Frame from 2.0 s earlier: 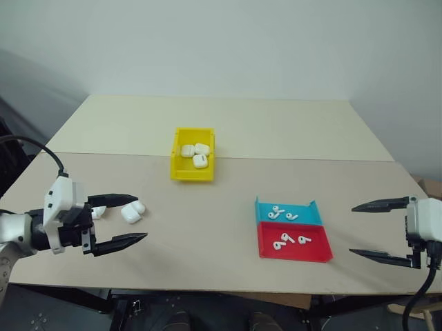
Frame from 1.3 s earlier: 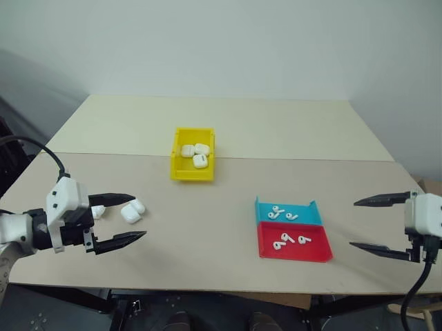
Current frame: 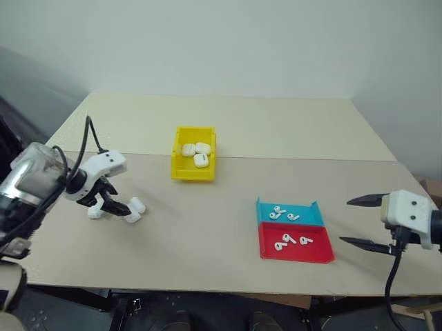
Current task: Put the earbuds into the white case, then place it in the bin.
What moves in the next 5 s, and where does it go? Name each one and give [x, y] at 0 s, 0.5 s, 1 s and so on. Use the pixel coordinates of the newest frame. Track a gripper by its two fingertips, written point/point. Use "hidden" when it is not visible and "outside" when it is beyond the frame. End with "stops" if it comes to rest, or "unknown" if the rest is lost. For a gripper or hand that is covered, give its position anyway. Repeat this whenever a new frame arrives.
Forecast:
white earbud charging case: [133, 211] [133, 211] [133, 211] [135, 208] [154, 197] [190, 197] [206, 218] [208, 224] stops
left gripper: [117, 194]/[131, 213] [127, 202]/[138, 221] [128, 203]/[139, 223] [128, 204]/[137, 220] [148, 192]/[158, 211] [186, 188]/[198, 214] [204, 206]/[216, 235] [207, 211]/[217, 242] stops
right gripper: [347, 203]/[339, 238] [346, 204]/[338, 238] [345, 205]/[338, 239] [345, 205]/[337, 239] [341, 201]/[337, 236] [327, 207]/[328, 241] [312, 224]/[312, 249] [306, 229]/[306, 248] [304, 232]/[303, 248] [303, 234]/[303, 247] [303, 238]/[303, 244]

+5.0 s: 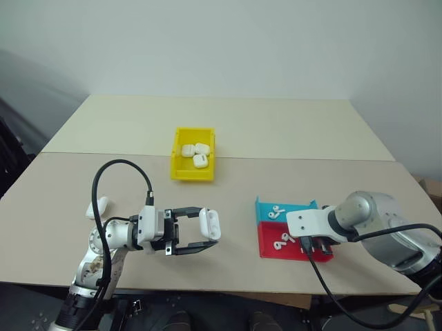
white earbud charging case: [209, 224] [209, 223] [224, 209] [240, 195] [240, 195] [240, 197] [229, 213] [218, 229] [206, 240] [208, 241] [210, 243]
white earbud: hidden hidden hidden [264, 159] [251, 176] [247, 182] [235, 201] [222, 221] [210, 231] [212, 232] [214, 234]
left gripper: [209, 211]/[218, 241] [209, 210]/[218, 241] [223, 196]/[235, 231] [238, 181]/[253, 221] [238, 181]/[253, 221] [238, 182]/[253, 222] [228, 198]/[239, 236] [218, 214]/[224, 250] [207, 225]/[212, 259] [209, 226]/[214, 260] [211, 227]/[216, 261]
right gripper: [303, 238]/[303, 244] [304, 238]/[304, 243] [285, 197]/[283, 207] [261, 152]/[257, 168] [248, 168]/[245, 184] [244, 174]/[242, 190] [262, 163]/[260, 185] [280, 152]/[277, 180] [282, 186]/[287, 205] [290, 197]/[294, 214] [292, 206]/[296, 219]

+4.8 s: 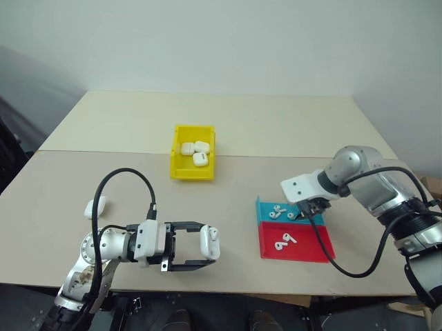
white earbud charging case: [210, 243] [210, 243] [210, 243] [210, 243] [210, 243] [210, 243] [210, 243] [210, 239] [215, 225] [232, 198] [249, 181]
white earbud: [214, 234] [214, 234] [214, 234] [214, 234] [214, 234] [214, 234] [214, 234] [215, 231] [219, 216] [235, 188] [253, 172]
white earbud: [292, 217] [292, 217] [292, 217] [292, 217] [292, 217] [292, 217] [291, 216] [289, 208] [289, 188] [292, 152] [278, 143]
left gripper: [211, 227]/[216, 261] [211, 227]/[216, 261] [211, 227]/[216, 261] [211, 227]/[216, 261] [211, 227]/[216, 261] [211, 227]/[216, 261] [211, 227]/[216, 261] [211, 224]/[217, 257] [215, 211]/[223, 243] [231, 185]/[242, 217] [247, 170]/[260, 203]
right gripper: [291, 204]/[295, 219] [292, 210]/[297, 221] [291, 211]/[296, 220] [290, 212]/[294, 219] [290, 213]/[294, 219] [290, 213]/[293, 219] [290, 213]/[292, 219] [288, 204]/[290, 211] [288, 183]/[288, 193] [291, 146]/[287, 159] [277, 136]/[271, 151]

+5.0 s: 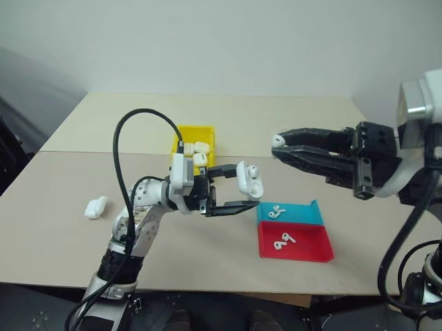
white earbud charging case: [249, 181] [252, 179] [254, 177] [254, 177] [253, 178] [261, 180] [270, 183] [268, 183] [267, 183] [269, 185] [263, 172]
white earbud: [253, 172] [256, 169] [259, 166] [259, 167] [258, 169] [265, 170] [274, 175] [272, 176] [271, 175] hidden hidden
white earbud: [278, 143] [270, 161] [263, 176] [261, 182] [260, 185] [267, 186] [276, 190] [274, 191] [273, 190] [275, 191] hidden
left gripper: [247, 170]/[260, 203] [250, 167]/[263, 201] [252, 165]/[266, 200] [252, 166]/[266, 200] [252, 167]/[265, 201] [259, 168]/[271, 201] [268, 169]/[278, 203] [266, 170]/[276, 204] [265, 170]/[275, 204] [267, 171]/[276, 205] [260, 159]/[270, 190]
right gripper: [277, 136]/[271, 151] [270, 154]/[265, 168] [263, 169]/[258, 183] [260, 173]/[256, 191] [274, 165]/[269, 191] [269, 158]/[267, 174] [243, 171]/[244, 175] [253, 172]/[254, 177] [256, 164]/[257, 169] [247, 169]/[248, 173] [256, 151]/[257, 155]

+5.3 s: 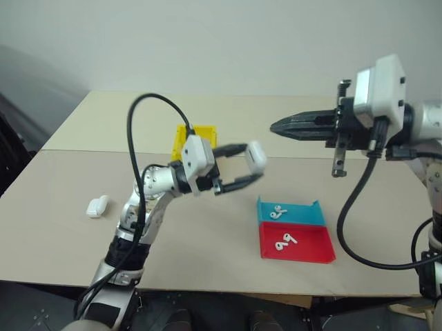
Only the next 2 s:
white earbud charging case: [256, 158] hidden hidden [189, 165] [189, 165]
left gripper: [251, 146]/[263, 174] [207, 133]/[224, 148] [189, 148]/[207, 159] [190, 137]/[213, 154] [151, 188]/[163, 217]
right gripper: [271, 126]/[271, 130] [281, 156]/[281, 159] [285, 171]/[286, 174] [295, 182]/[296, 185] [338, 208]/[338, 210]

